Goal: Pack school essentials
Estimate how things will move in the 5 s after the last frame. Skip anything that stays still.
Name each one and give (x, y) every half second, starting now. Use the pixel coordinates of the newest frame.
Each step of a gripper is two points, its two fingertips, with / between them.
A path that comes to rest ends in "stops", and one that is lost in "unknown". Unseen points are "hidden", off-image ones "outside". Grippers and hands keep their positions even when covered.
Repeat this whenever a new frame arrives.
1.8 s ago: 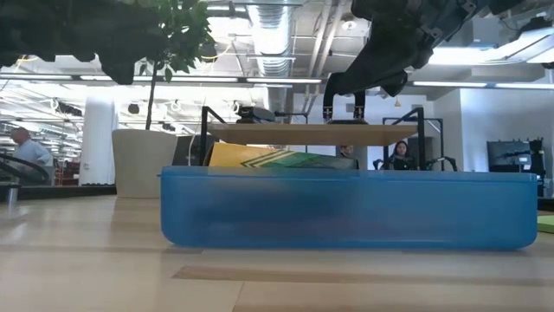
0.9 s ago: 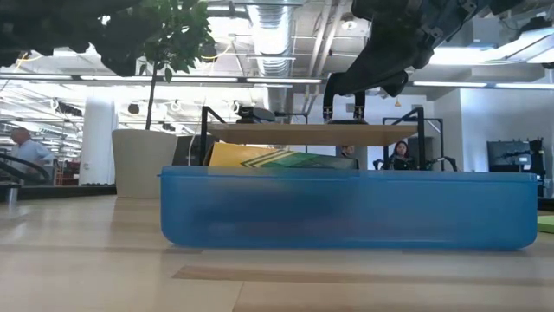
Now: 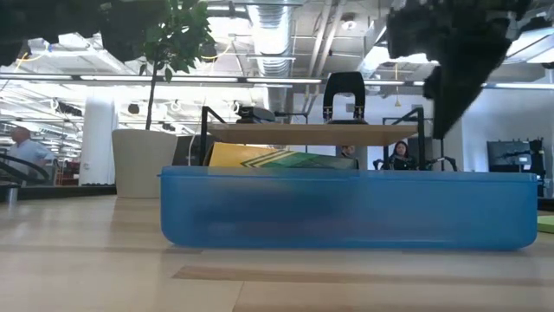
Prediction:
green sticky note pad: (547, 224) (547, 224) (547, 224) (547, 224) (547, 224) (547, 224) (547, 224) (547, 224) (547, 223) (547, 218) (546, 208)
robot's left gripper: (164, 4)/outside (165, 21)/(153, 0) (164, 15)/outside (164, 15)/outside (164, 15)/outside (164, 17)/outside (164, 19)/outside stops
robot's right gripper: (441, 124)/(434, 139) (539, 131)/(520, 145) (547, 130)/(523, 143) (549, 130)/(523, 143) outside/(548, 138) outside outside outside outside outside outside

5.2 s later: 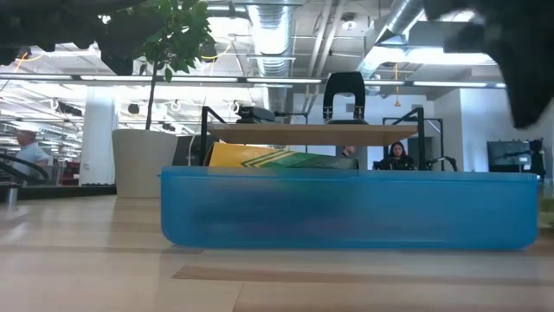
green sticky note pad: (545, 205) (544, 228) stops
robot's left gripper: (164, 21)/outside (164, 21)/outside (164, 21)/outside (164, 22)/outside (164, 24)/(151, 2) (164, 25)/(151, 2) (158, 2)/outside outside outside stops
robot's right gripper: (526, 131)/(526, 131) (480, 106)/(479, 106) (477, 108)/(476, 108) (480, 127)/(478, 127) (482, 124)/(472, 128) (506, 121)/(479, 131) outside/(517, 199) outside/(542, 200) outside/(536, 204) outside/(533, 212) outside/(538, 200)

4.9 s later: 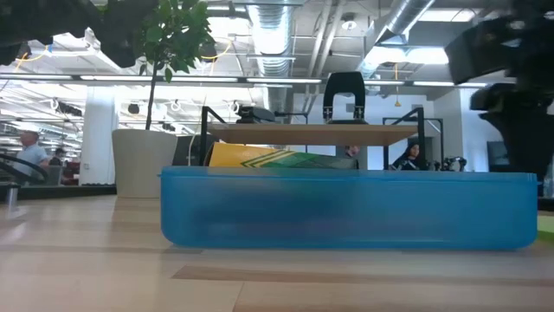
green sticky note pad: (544, 229) (544, 229) (544, 230) (544, 225) (526, 195) (448, 110) (406, 120) (419, 192) (428, 212) stops
robot's left gripper: outside outside outside outside outside outside outside (157, 0)/outside (157, 3)/outside (157, 8)/outside (160, 29)/(144, 4)
robot's right gripper: outside/(526, 196) outside outside outside outside (480, 93)/(480, 93) (427, 89)/(427, 89) (454, 152)/(444, 151) (371, 92)/(356, 96) (362, 54)/(358, 69) (347, 90)/(346, 100)

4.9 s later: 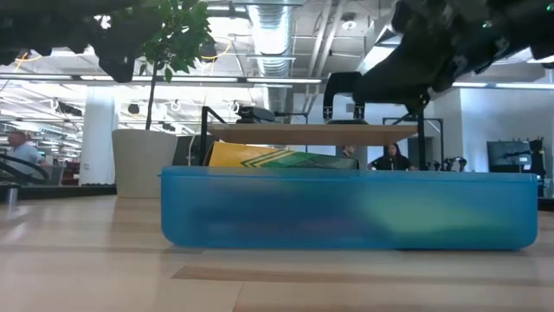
blue translucent pencil box: (348, 209) (348, 209) (348, 209) (348, 209) (348, 209) (349, 209) (318, 208) (288, 196) (283, 176) (284, 156) (282, 147)
green sticky note pad: (430, 216) (430, 216) (430, 216) (430, 216) (430, 216) (431, 216) (401, 217) (364, 218) (352, 219) stops
yellow and green crayon box: (281, 176) (281, 176) (281, 176) (281, 176) (281, 176) (282, 176) (253, 174) (226, 173) (220, 173) stops
robot's left gripper: (160, 25)/(144, 0) (160, 41)/(143, 18) (158, 77)/(146, 58) (150, 144)/(148, 132) (164, 156)/(164, 155) (205, 195)/(205, 195) (225, 204)/(225, 204) (224, 175)/(224, 175) (225, 156)/(225, 156) (222, 118)/(222, 118) (193, 95)/(193, 95)
robot's right gripper: (353, 85)/(352, 96) (328, 100)/(329, 108) (350, 92)/(349, 99) (381, 157)/(383, 159) (414, 195)/(415, 195) (409, 208)/(409, 208) (380, 204)/(381, 204) (370, 189)/(370, 190) (349, 134)/(349, 134) (344, 92)/(344, 93) (342, 65)/(341, 65)

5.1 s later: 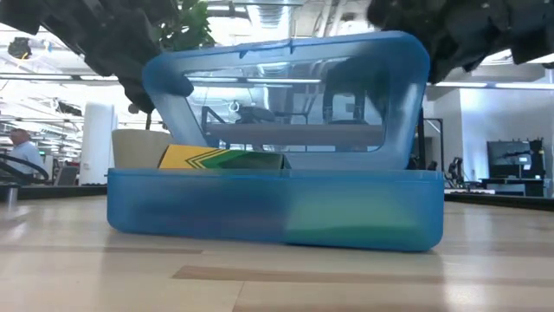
blue translucent pencil box: (282, 145) (280, 162) (279, 180) (278, 189) (278, 194) (270, 195) (272, 193) stops
green sticky note pad: (352, 220) (352, 220) (352, 220) (352, 220) (352, 220) (341, 217) (343, 214) stops
robot's left gripper: (190, 92)/(190, 92) (165, 73)/(165, 73) (163, 119)/(163, 119) (159, 131)/(159, 131) (152, 146)/(152, 146) (173, 149)/(173, 149) (186, 124)/(186, 124) outside outside outside (124, 18)/(124, 18)
robot's right gripper: (328, 75)/(328, 75) (288, 84)/(288, 85) (303, 71)/(302, 73) (325, 110)/(325, 111) (345, 151)/(344, 152) (338, 180)/(338, 181) (332, 137)/(331, 139) outside/(328, 2) (354, 23)/(354, 25) (390, 48)/(390, 49) (416, 55)/(415, 56)

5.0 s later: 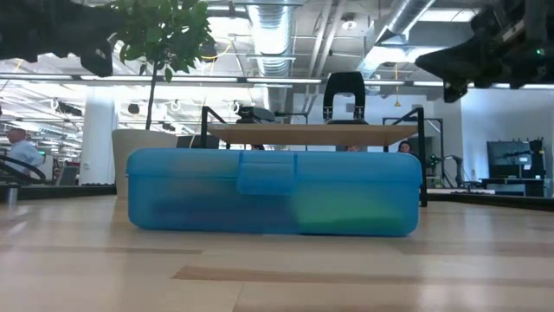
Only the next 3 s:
robot's left gripper: (124, 18)/(124, 18) (122, 51)/(122, 51) stops
robot's right gripper: (416, 55)/(415, 56) (418, 77)/(418, 78) (418, 114)/(417, 115) (420, 120)/(419, 121) stops

